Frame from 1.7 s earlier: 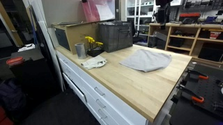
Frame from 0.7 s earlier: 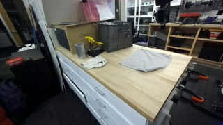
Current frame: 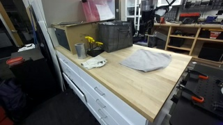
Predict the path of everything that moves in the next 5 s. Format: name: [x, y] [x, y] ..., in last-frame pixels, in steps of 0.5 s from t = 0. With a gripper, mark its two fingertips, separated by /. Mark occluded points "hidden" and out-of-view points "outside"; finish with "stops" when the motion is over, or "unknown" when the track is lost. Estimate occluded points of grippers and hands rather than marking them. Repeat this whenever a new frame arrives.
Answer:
gripper: [149, 35]/[143, 39] [135, 47]/[128, 50] [125, 54]/[118, 57] [123, 61]/[116, 64] [123, 63]/[118, 64] [122, 63]/[121, 63] [118, 55]/[118, 55] [119, 49]/[119, 49] [127, 46]/[126, 46] [134, 45]/[134, 45] [139, 41]/[139, 42]

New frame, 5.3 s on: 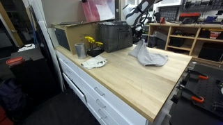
gripper: [141, 40]/[141, 40] [141, 36]/[138, 40] [132, 40]/[126, 44] [132, 53]/[124, 57] [143, 64]/[134, 69] [150, 65]/[142, 70] [151, 57]/[143, 63] [149, 58]/[143, 63] [147, 62]/[145, 64] [142, 61]/[142, 62] [144, 62]/[139, 65]

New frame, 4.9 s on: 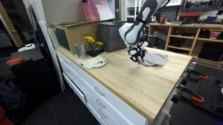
gripper: [143, 62]/[140, 64] [147, 60]/[140, 65] [146, 63]/[143, 65] [143, 61]/[143, 61] [145, 53]/[145, 53] [152, 50]/[152, 51] [159, 47]/[158, 48] [166, 47]/[166, 48] [171, 47]/[170, 47] [171, 41]/[164, 44] [156, 36]/[146, 39]

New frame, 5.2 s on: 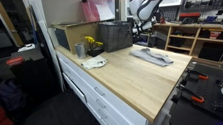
grey towel: [152, 57] [152, 57] [152, 57] [152, 57] [152, 57] [152, 57] [151, 57] [151, 57] [150, 56] [147, 54] [147, 55]
gripper: [150, 36]/[140, 39] [147, 37]/[137, 40] [149, 40]/[139, 43] [152, 44]/[143, 46] [150, 43]/[143, 46] [148, 45]/[144, 49] [147, 47]/[145, 48] [145, 45]/[145, 45] [143, 43]/[142, 43] [135, 39]/[135, 39] [135, 37]/[133, 39]

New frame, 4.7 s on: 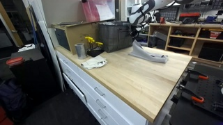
gripper: [134, 39]/[133, 39] [138, 37]/[135, 39] [145, 43]/[139, 46] [151, 51]/[144, 54] [161, 54]/[153, 58] [167, 52]/[158, 57] [172, 49]/[163, 54] [168, 52]/[159, 56] [164, 53]/[155, 56] [166, 53]/[157, 55] [169, 56]/[159, 56]

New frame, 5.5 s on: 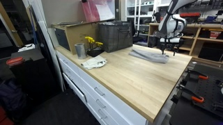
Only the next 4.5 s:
grey towel: [149, 56] [149, 56] [149, 56] [148, 56] [147, 56] [145, 55] [144, 54] [147, 56] [151, 58] [154, 59]
gripper: [174, 55]/[164, 54] [170, 55]/[160, 53] [168, 61]/[158, 59] [166, 61]/[159, 60] [160, 60]/[158, 60] [150, 54]/[149, 55] [150, 53]/[149, 53] [155, 56]/[154, 56] [163, 60]/[162, 60] [169, 55]/[168, 56]

